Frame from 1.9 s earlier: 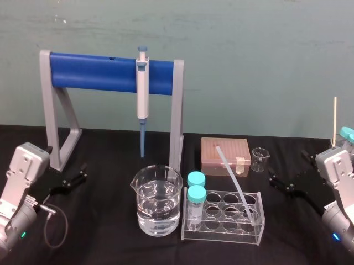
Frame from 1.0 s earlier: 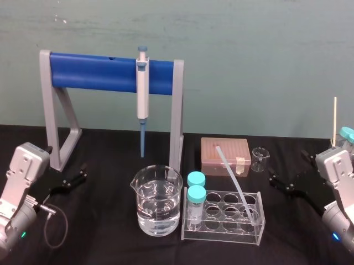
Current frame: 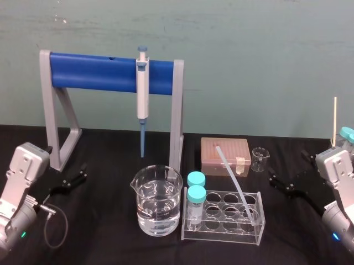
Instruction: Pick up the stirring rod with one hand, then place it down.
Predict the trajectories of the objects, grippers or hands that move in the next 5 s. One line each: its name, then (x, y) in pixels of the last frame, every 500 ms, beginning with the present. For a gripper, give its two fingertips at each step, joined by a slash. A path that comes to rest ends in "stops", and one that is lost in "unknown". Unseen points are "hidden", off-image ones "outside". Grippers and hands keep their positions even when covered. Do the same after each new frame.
robot's right gripper: (270, 167)/(300, 152) (270, 167)/(300, 152) (271, 163)/(302, 148) (253, 158)/(285, 138) (229, 159)/(257, 136) (215, 159)/(239, 138) (211, 163)/(233, 144) (211, 166)/(233, 149) (211, 166)/(232, 149) (215, 163)/(227, 152) (222, 159)/(224, 157)

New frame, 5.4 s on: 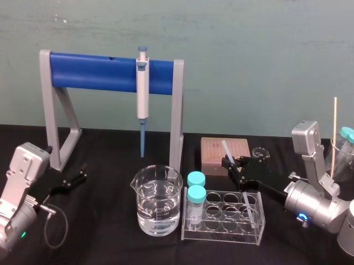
translucent white stirring rod: (240, 184) (245, 165) (251, 146) (256, 137) (259, 140) stops
robot's right gripper: (222, 159)/(224, 158) (229, 142)/(231, 141) (234, 115)/(236, 113) (249, 112)/(251, 111) stops

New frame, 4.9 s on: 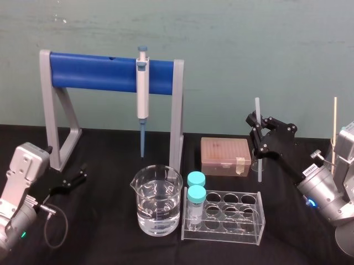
translucent white stirring rod: (259, 140) (259, 140) (252, 146) (245, 152) (242, 162) (239, 172) (240, 176) (240, 177) (236, 179) (237, 182) (237, 184)
robot's right gripper: (249, 114)/(252, 113) (249, 114)/(252, 113) (244, 117)/(247, 116) (233, 126)/(236, 125) (225, 139)/(227, 137) (223, 149)/(225, 147) (226, 154)/(229, 152) (226, 153)/(228, 151) (221, 155)/(230, 147) (215, 159)/(235, 143) (215, 157)/(239, 138)

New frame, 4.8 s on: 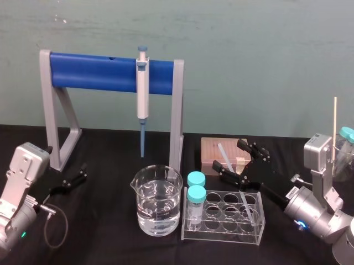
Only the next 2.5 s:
robot's right gripper: (213, 161)/(237, 142) (226, 140)/(255, 120) (257, 132)/(289, 120) (267, 155)/(298, 146) stops

